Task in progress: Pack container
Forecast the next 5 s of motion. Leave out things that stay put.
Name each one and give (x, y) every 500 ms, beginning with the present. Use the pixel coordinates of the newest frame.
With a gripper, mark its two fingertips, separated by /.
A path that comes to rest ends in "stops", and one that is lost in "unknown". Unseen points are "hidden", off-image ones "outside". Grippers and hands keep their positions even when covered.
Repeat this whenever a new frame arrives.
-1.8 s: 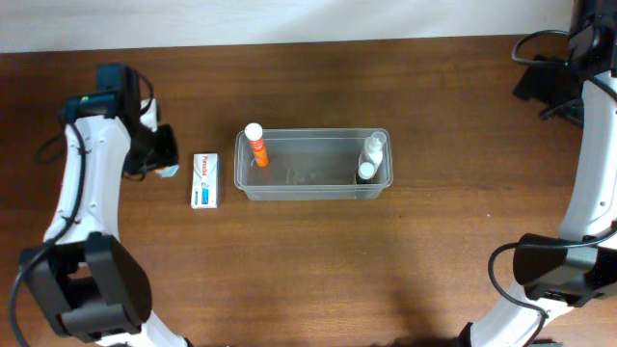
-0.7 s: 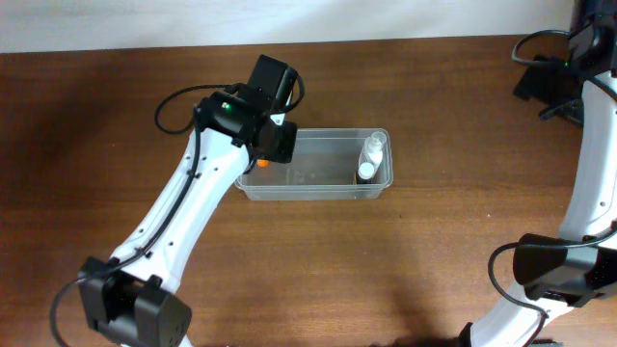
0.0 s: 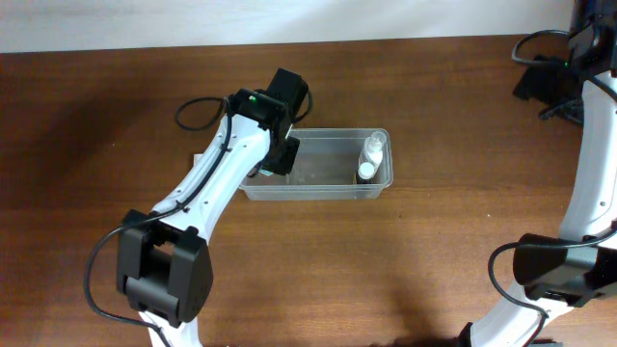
robot's left gripper: (260, 160)/(278, 166) (261, 160)/(276, 170) (269, 168)/(281, 181) (258, 163)/(271, 176) (261, 162)/(273, 174) (262, 170)/(274, 182) stops

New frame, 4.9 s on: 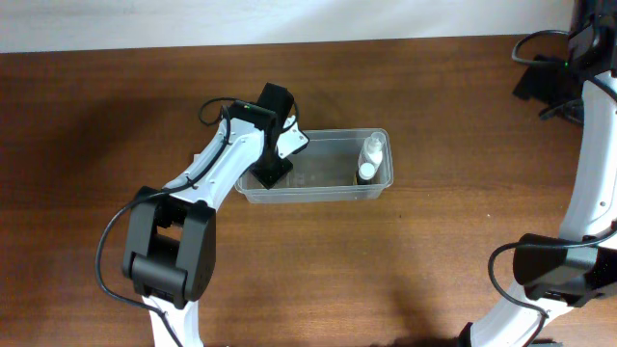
robot's left gripper: (263, 169)/(275, 181) (262, 168)/(276, 182) (261, 167)/(277, 183) (260, 168)/(276, 184) (264, 166)/(280, 182) (278, 145)/(294, 163) (250, 117)/(281, 134) (168, 127)/(205, 125) (185, 156)/(217, 151) (191, 179)/(220, 172) (196, 184)/(224, 178)

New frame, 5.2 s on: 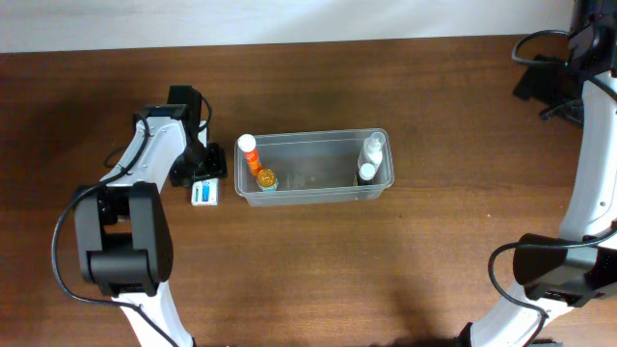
white Panadol box: (205, 178) (204, 177) (203, 177) (200, 173) (198, 141) (243, 115) (313, 138) (314, 151) (314, 165) (314, 169) (315, 171)
robot's left gripper: (194, 183)/(223, 177) (187, 175)/(216, 171) (189, 182)/(217, 179) (195, 180)/(212, 178) (184, 140)/(202, 140) (239, 100)/(256, 112) (304, 122)/(315, 141) (306, 139)/(316, 159) (310, 153)/(318, 172) (311, 158)/(317, 176) (313, 163)/(317, 180)

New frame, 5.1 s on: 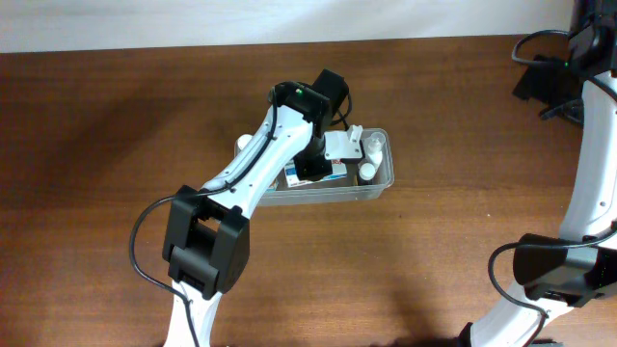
robot's left gripper: (315, 163)/(318, 179) (318, 159)/(321, 177) (316, 168)/(318, 184) (315, 170)/(318, 185) (313, 166)/(316, 188) (312, 167)/(315, 189) (316, 144)/(321, 168) (276, 82)/(304, 110) (197, 42)/(259, 64) (127, 37)/(207, 56) (68, 55)/(153, 61)

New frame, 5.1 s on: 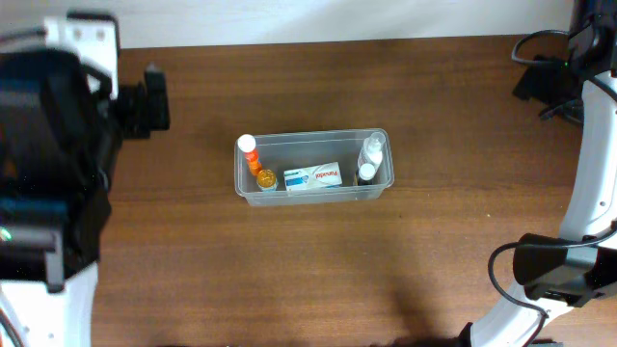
robot's left gripper: (69, 71)/(150, 72) (121, 173)/(183, 170) (150, 214)/(205, 213) (148, 223)/(202, 221) stops
robot's right gripper: (530, 96)/(583, 122) (530, 96)/(583, 122) (530, 96)/(583, 122) (530, 96)/(583, 122) (530, 96)/(583, 122) (530, 96)/(583, 122) (530, 96)/(583, 122) (507, 91)/(564, 117) (474, 105)/(525, 127) (457, 185)/(509, 189) (440, 202)/(488, 202)

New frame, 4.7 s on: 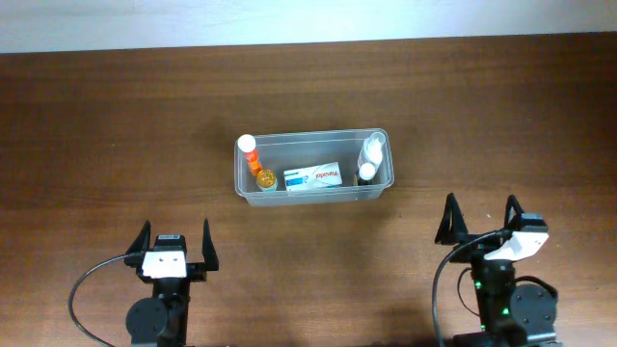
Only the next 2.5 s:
robot's right gripper: (451, 196)/(501, 198) (437, 204)/(484, 203) (429, 212)/(478, 208) stops

